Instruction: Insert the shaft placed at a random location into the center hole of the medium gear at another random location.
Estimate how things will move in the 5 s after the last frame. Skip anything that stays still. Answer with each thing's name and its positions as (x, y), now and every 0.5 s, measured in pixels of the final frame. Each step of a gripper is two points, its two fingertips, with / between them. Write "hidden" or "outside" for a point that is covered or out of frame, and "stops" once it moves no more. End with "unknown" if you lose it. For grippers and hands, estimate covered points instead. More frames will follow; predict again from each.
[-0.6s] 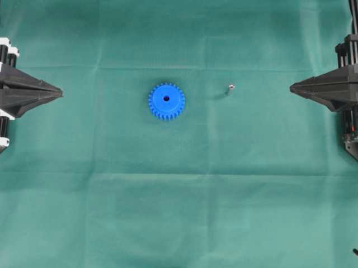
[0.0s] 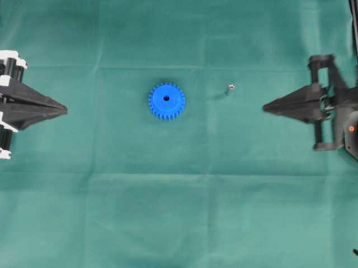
small metal shaft: (230, 90) (230, 90) (230, 90) (230, 88) (230, 87) (227, 78) (224, 71) (207, 76) (186, 84) (166, 92) (162, 96)
robot's left gripper: (52, 101)/(52, 105) (58, 103)/(57, 107) (60, 105)/(59, 109) (61, 105)/(60, 109) (61, 106)/(60, 109) (61, 106)/(60, 109) (61, 106)/(60, 110) (62, 105)/(61, 109) stops
robot's right gripper: (259, 109)/(259, 106) (233, 109)/(236, 76) (226, 101)/(232, 70) (225, 95)/(230, 72) (227, 86)/(228, 81) (223, 77)/(224, 72) (220, 70)/(221, 64) (204, 76)/(205, 71) (165, 91)/(165, 85) (154, 94)/(155, 88) (156, 98)/(156, 92)

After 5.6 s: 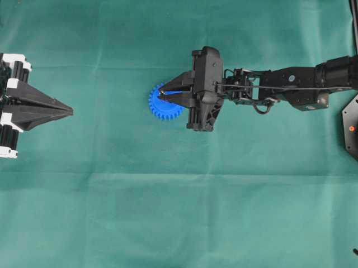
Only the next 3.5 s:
robot's right gripper: (156, 95)/(156, 90) (158, 93)/(159, 88) (158, 92)/(159, 86) (159, 91)/(160, 86) (159, 92)/(159, 87) (159, 95)/(160, 89) (161, 99)/(162, 94) (160, 107)/(161, 85)

